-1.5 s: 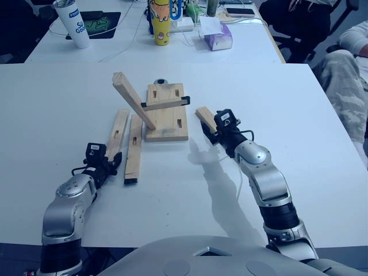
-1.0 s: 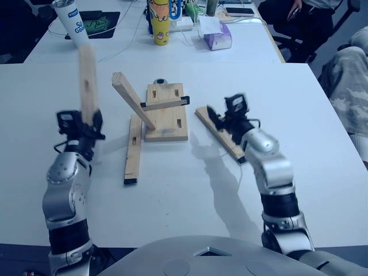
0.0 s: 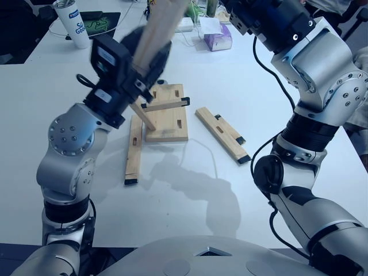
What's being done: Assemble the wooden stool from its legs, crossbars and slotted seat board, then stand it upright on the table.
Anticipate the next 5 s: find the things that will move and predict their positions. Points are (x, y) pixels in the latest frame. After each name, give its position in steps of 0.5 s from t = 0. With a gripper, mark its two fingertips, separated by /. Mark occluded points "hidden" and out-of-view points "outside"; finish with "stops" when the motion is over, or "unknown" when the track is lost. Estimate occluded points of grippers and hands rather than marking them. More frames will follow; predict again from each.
wooden stool leg: (134, 102) (134, 102) (134, 102) (134, 102) (134, 102) (134, 102) (134, 102) (134, 102) (134, 102) (132, 102) (140, 89)
short wooden crossbar with black ends: (166, 104) (166, 104) (166, 104) (166, 104) (166, 104) (166, 104) (166, 104) (166, 104) (166, 104) (163, 106) (170, 97)
wooden stool leg: (162, 24) (171, 32) (180, 40) (193, 40) (208, 33) (219, 37) (227, 48) (236, 59) (236, 64) (233, 67) (225, 81)
left gripper: (143, 26)/(170, 41) (150, 40)/(174, 56) (156, 54)/(178, 71) (152, 52)/(176, 71) (141, 39)/(170, 61) (131, 42)/(160, 59) (121, 54)/(147, 61) (112, 66)/(134, 64) (113, 82)/(136, 77) (111, 79)/(129, 77) (121, 59)/(136, 56)
right gripper: (198, 0)/(227, 0) (204, 0)/(230, 0) (209, 0)/(232, 0) (223, 0)/(244, 0) (241, 0)/(262, 0) (249, 6)/(269, 7) (250, 16)/(269, 19) (250, 26)/(270, 31) (246, 31)/(265, 36) (241, 34)/(261, 39) (233, 50)/(251, 54)

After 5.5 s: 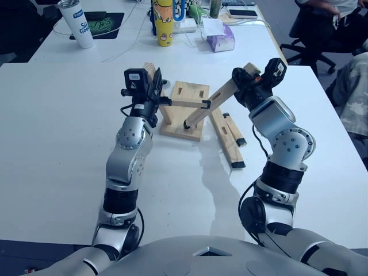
slotted wooden seat board: (185, 110) (186, 110) (189, 110) (194, 110) (198, 110) (199, 110) (198, 110) (196, 110) (196, 108) stops
wooden stool leg: (158, 94) (159, 93) (162, 93) (166, 93) (170, 93) stops
short wooden crossbar with black ends: (186, 103) (187, 101) (190, 101) (195, 100) (198, 99) (199, 99) (199, 99) (198, 99) (196, 96) (196, 95) (198, 98)
wooden stool leg: (222, 95) (235, 97) (239, 99) (245, 100) (249, 97) (245, 94) (238, 93) (232, 91) (226, 87) (225, 86) (229, 91)
left gripper: (146, 69)/(159, 67) (145, 68)/(159, 67) (151, 68)/(163, 67) (155, 69)/(167, 68) (158, 69)/(169, 68) (159, 70)/(170, 69) (159, 71)/(170, 70) (158, 71)/(169, 71) (156, 71)/(167, 70) (156, 70)/(167, 69) (160, 70)/(171, 69)
right gripper: (235, 68)/(251, 70) (249, 71)/(265, 73) (258, 74)/(272, 78) (267, 74)/(280, 79) (270, 69)/(282, 75) (262, 64)/(275, 70) (250, 62)/(263, 67) (238, 60)/(252, 64) (227, 56)/(242, 59) (224, 57)/(239, 59) (232, 67)/(247, 68)

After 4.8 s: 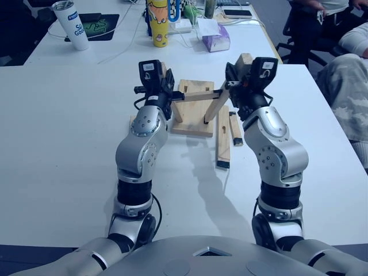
slotted wooden seat board: (194, 108) (191, 108) (187, 107) (184, 106) (181, 105) (181, 104) (181, 103) (181, 103) (182, 102) stops
wooden stool leg: (171, 93) (170, 94) (163, 93) (161, 93) (160, 92) (158, 91) (158, 90) (158, 89) (160, 89) stops
short wooden crossbar with black ends: (198, 96) (198, 100) (191, 97) (189, 96) (187, 94) (185, 93) (185, 92) (185, 91) stops
wooden stool leg: (228, 89) (231, 94) (221, 92) (216, 89) (212, 86) (210, 85) (211, 84) (211, 84) (213, 83) (215, 83) (217, 84)
left gripper: (160, 70)/(170, 68) (160, 71)/(171, 71) (152, 71)/(162, 70) (150, 70)/(160, 69) (147, 69)/(158, 68) (146, 68)/(156, 67) (146, 66)/(157, 65) (145, 65)/(160, 63) (145, 61)/(161, 60) (148, 54)/(163, 53) (147, 39)/(163, 38)
right gripper: (228, 62)/(243, 63) (239, 74)/(252, 75) (224, 72)/(237, 72) (217, 70)/(231, 69) (210, 69)/(225, 68) (202, 78)/(219, 76) (200, 82)/(216, 80) (200, 80)/(217, 79) (202, 79)/(220, 78) (206, 73)/(225, 72) (216, 54)/(236, 53)

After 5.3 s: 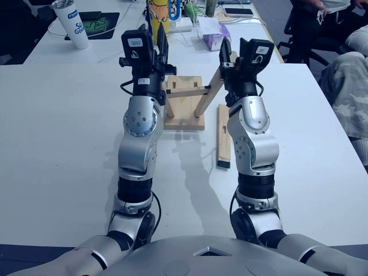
left gripper: (143, 24)/(161, 22) (123, 49)/(134, 47) (111, 71)/(117, 69) (130, 78)/(136, 78) (154, 81)/(159, 80) (138, 97)/(143, 97) (137, 95)/(143, 95) (133, 63)/(140, 63) (129, 32)/(136, 32) (125, 0)/(133, 0) (147, 0)/(154, 1)
right gripper: (225, 37)/(242, 38) (248, 57)/(259, 58) (261, 75)/(267, 76) (236, 83)/(242, 84) (223, 88)/(229, 88) (237, 101)/(242, 101) outside outside outside (265, 1)/(271, 2) (258, 16)/(265, 16)

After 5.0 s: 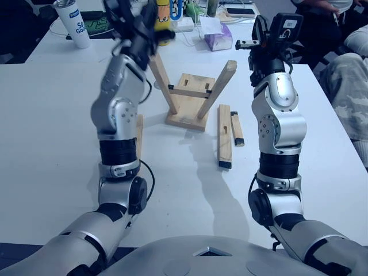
slotted wooden seat board: (191, 102) (192, 102) (195, 102) (200, 100) (200, 99) (195, 101) (194, 102) (193, 103) (193, 103) (192, 103) (187, 107)
wooden stool leg: (163, 82) (163, 82) (171, 83) (175, 87) (172, 88) (176, 89) (176, 89) (174, 88) (172, 88) (170, 87) (158, 84)
short wooden crossbar with black ends: (190, 91) (191, 91) (198, 92) (202, 91) (199, 89) (202, 91) (202, 92) (200, 93) (198, 94) (196, 94) (181, 95)
wooden stool leg: (218, 89) (219, 89) (226, 88) (231, 83) (228, 78) (230, 82) (230, 83) (228, 85) (226, 87) (225, 88) (206, 96)
left gripper: (147, 0)/(154, 1) (102, 66)/(109, 65) (150, 83)/(156, 84) (150, 87)/(155, 87) (161, 90)/(167, 91) (157, 94)/(162, 95) (153, 85)/(158, 86) (158, 62)/(164, 63) (166, 37)/(172, 37) (151, 16)/(158, 15) (109, 18)/(115, 16)
right gripper: (258, 16)/(265, 16) (261, 90)/(267, 90) (250, 94)/(256, 94) (247, 87)/(253, 88) (238, 80)/(244, 80) (253, 85)/(259, 84) (279, 17)/(286, 17) (266, 5)/(273, 6) (243, 12)/(250, 13) (250, 17)/(256, 18) (257, 58)/(261, 56)

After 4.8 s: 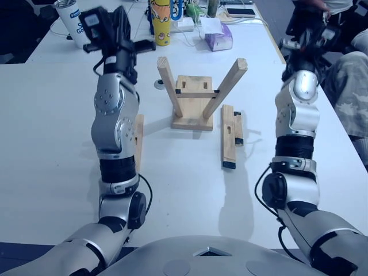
slotted wooden seat board: (193, 103) (179, 113) (178, 118) (176, 123) (176, 125) (176, 124) (176, 124) (174, 122) stops
wooden stool leg: (170, 87) (141, 80) (139, 79) (138, 78) (138, 77) (139, 77) (140, 77) (142, 70) (145, 66) stops
short wooden crossbar with black ends: (197, 94) (159, 97) (152, 97) (144, 97) (142, 97) (143, 97) (144, 97) (142, 91) (142, 88) stops
wooden stool leg: (226, 88) (175, 108) (160, 110) (145, 113) (139, 114) (140, 114) (141, 114) (131, 102) (127, 96) stops
left gripper: (116, 9)/(122, 6) (98, 32)/(105, 30) (110, 66)/(115, 67) (122, 100)/(126, 103) (133, 117)/(137, 120) (145, 122)/(149, 126) (156, 128)/(160, 131) (152, 121)/(155, 124) (148, 117)/(152, 121) stops
right gripper: (305, 28)/(312, 29) (183, 103)/(185, 98) (191, 106)/(193, 101) (199, 108)/(201, 104) (202, 111)/(204, 107) (202, 114)/(204, 110) (202, 116)/(204, 113) (190, 125)/(192, 121) (193, 97)/(196, 93) (196, 109)/(198, 106) (197, 115)/(199, 112)

